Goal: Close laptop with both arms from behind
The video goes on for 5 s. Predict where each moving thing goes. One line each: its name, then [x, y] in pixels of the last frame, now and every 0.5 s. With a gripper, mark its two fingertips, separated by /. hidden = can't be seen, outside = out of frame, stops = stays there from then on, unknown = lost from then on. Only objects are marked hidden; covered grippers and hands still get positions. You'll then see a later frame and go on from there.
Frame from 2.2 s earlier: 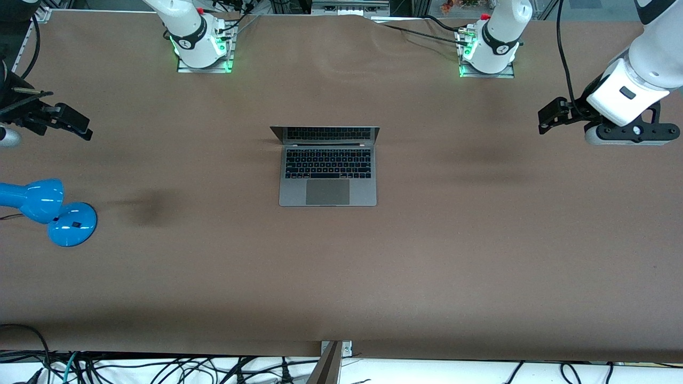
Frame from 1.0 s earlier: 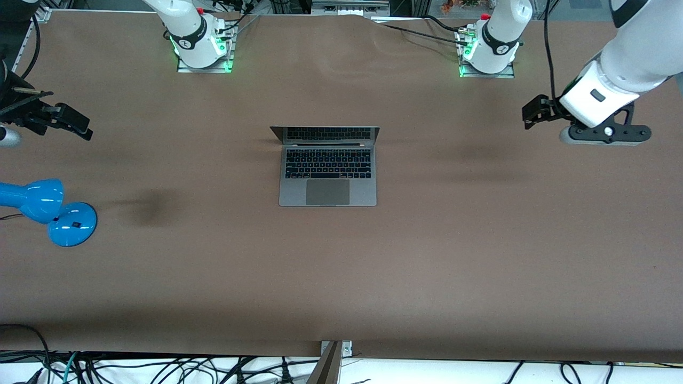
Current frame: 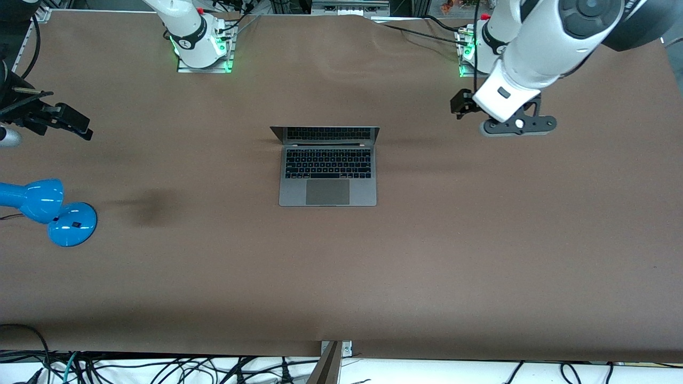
robot's left gripper: [459, 115]/[498, 113] [440, 109]/[479, 105] [437, 111]/[475, 106] [423, 111]/[460, 105] [401, 112]/[428, 106] [396, 112]/[402, 111] [380, 121]/[380, 121] [377, 129]/[377, 129] [377, 133]/[377, 133] [377, 139]/[377, 139] [377, 147]/[377, 147]
robot's right gripper: [47, 132]/[89, 137] [49, 132]/[91, 137] [128, 126]/[167, 124] [233, 118]/[249, 119] [272, 101]/[272, 101] [280, 103]/[280, 103] [283, 110]/[284, 110] [288, 120]/[288, 120] [286, 125]/[287, 125] [287, 130]/[287, 130] [288, 143]/[289, 143]

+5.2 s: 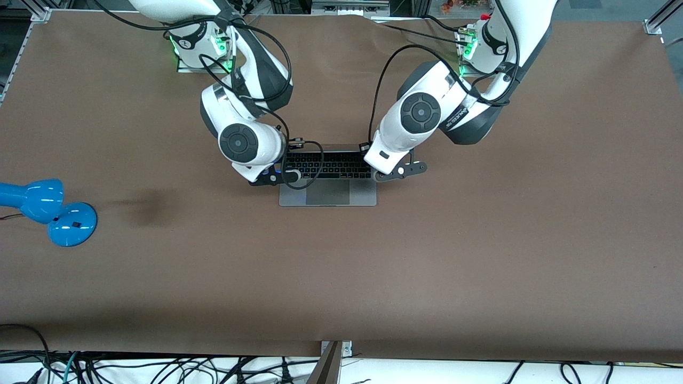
robot's left gripper: [377, 151]/[377, 151] [377, 162]/[377, 162] [376, 173]/[377, 173] [370, 168]/[370, 168] [369, 171]/[369, 171] [371, 179]/[371, 179] [372, 187]/[372, 187] [373, 190]/[373, 190] [368, 194]/[379, 192] [381, 187]/[411, 179] [428, 169]/[463, 162]
robot's right gripper: [286, 146]/[286, 146] [285, 156]/[285, 156] [283, 166]/[283, 166] [286, 177]/[286, 177] [286, 185]/[287, 185] [286, 192]/[286, 192] [288, 195]/[288, 195] [288, 195]/[288, 195] [280, 194]/[293, 192] [234, 193]/[265, 192] [181, 192]/[215, 196]

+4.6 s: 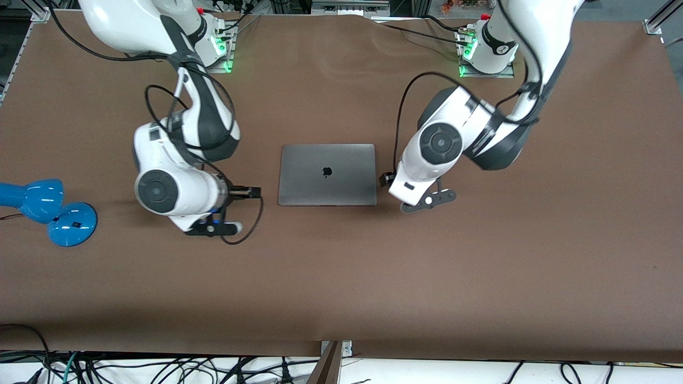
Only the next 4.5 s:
robot's left gripper: [390, 183]/[420, 174] [438, 165]/[475, 159] [495, 143]/[535, 142] [516, 121]/[556, 120] [530, 117]/[572, 118] [531, 125]/[574, 126] [533, 128]/[575, 128] stops
robot's right gripper: [223, 193]/[254, 193] [178, 191]/[212, 195] [147, 189]/[182, 196] [106, 179]/[145, 188] [69, 147]/[108, 156] [55, 134]/[94, 141] [44, 130]/[83, 138] [45, 125]/[85, 132] stops

